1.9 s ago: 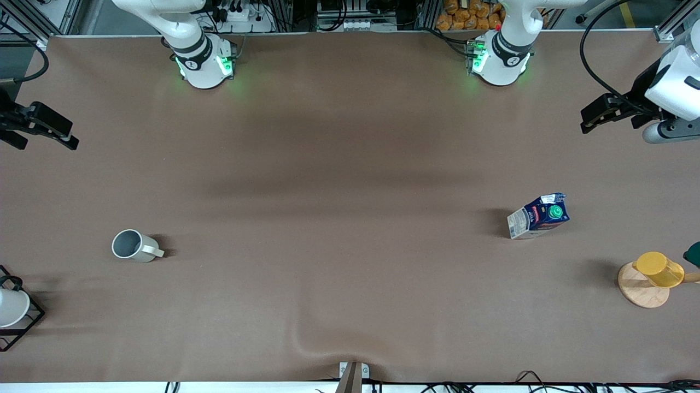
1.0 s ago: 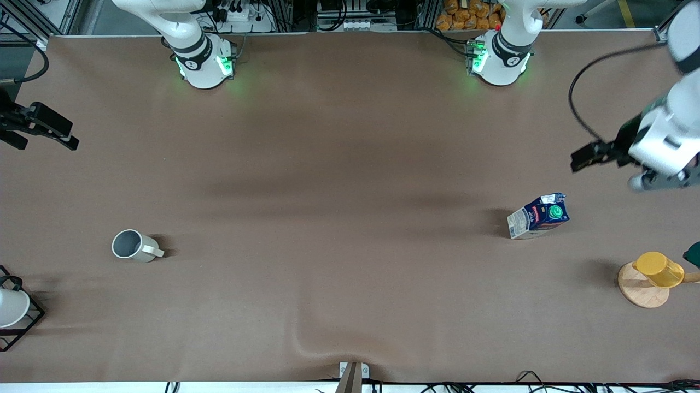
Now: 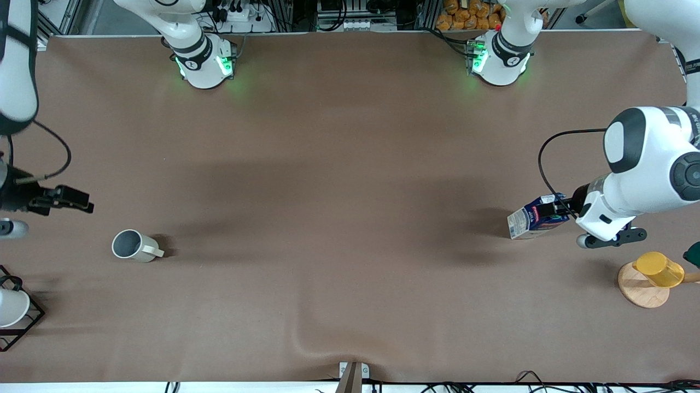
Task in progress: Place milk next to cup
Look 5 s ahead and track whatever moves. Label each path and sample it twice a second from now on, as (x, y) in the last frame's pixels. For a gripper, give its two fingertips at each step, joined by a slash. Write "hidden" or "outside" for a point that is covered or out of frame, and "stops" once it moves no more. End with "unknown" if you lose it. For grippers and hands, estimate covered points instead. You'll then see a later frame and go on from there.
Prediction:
grey mug: (136, 246) (136, 246) (136, 246) (136, 246) (137, 247) (170, 252) (242, 250) (324, 231) (347, 223) stops
blue and white milk carton: (538, 216) (538, 216) (538, 216) (538, 216) (538, 216) (538, 218) (538, 219) (542, 224) (516, 213) (470, 200) (429, 190)
robot's left gripper: (543, 213)/(577, 207) (540, 210)/(573, 204) (540, 210)/(572, 204) (537, 212)/(569, 206) (539, 212)/(568, 207) (542, 213)/(563, 210) (545, 214)/(559, 211) (551, 216)/(566, 214) (525, 204)/(541, 204) (480, 190)/(495, 192) (422, 168)/(437, 168)
robot's right gripper: (49, 211)/(90, 208) (73, 243)/(107, 241) (89, 251)/(119, 247) (104, 250)/(127, 246) (115, 248)/(116, 248) (132, 252)/(133, 252) (224, 244)/(225, 245) (307, 224)/(309, 225) (332, 217)/(333, 217) (327, 213)/(340, 218) (302, 200)/(332, 212)

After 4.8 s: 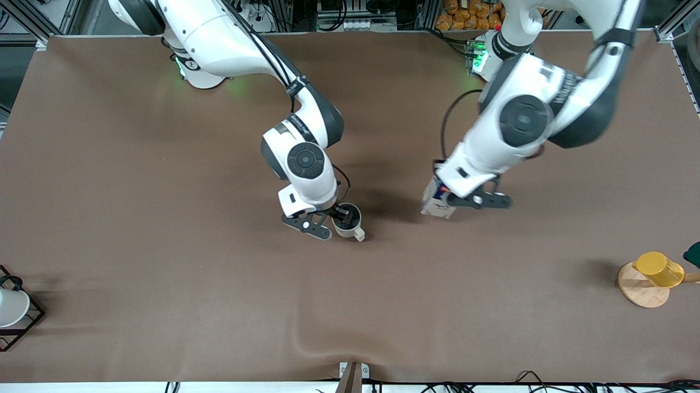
blue and white milk carton: (443, 193) (410, 186) (378, 179) (363, 176) (355, 180) (353, 184) stops
robot's left gripper: (446, 178)/(462, 178) (403, 165)/(418, 164) (370, 163)/(385, 161) (357, 160)/(371, 160) (351, 167)/(364, 166) (348, 171)/(366, 170) (340, 172)/(373, 171) (358, 169)/(394, 166) (484, 182)/(525, 168) (543, 175)/(584, 160) (575, 156)/(619, 143)
robot's right gripper: (315, 210)/(339, 220) (282, 184)/(314, 198) (176, 185)/(213, 195) (93, 195)/(132, 197) (38, 161)/(85, 158) (13, 153)/(62, 143) (22, 153)/(70, 146) (28, 154)/(76, 146) (32, 153)/(80, 146) (33, 152)/(83, 147) (36, 151)/(86, 148)

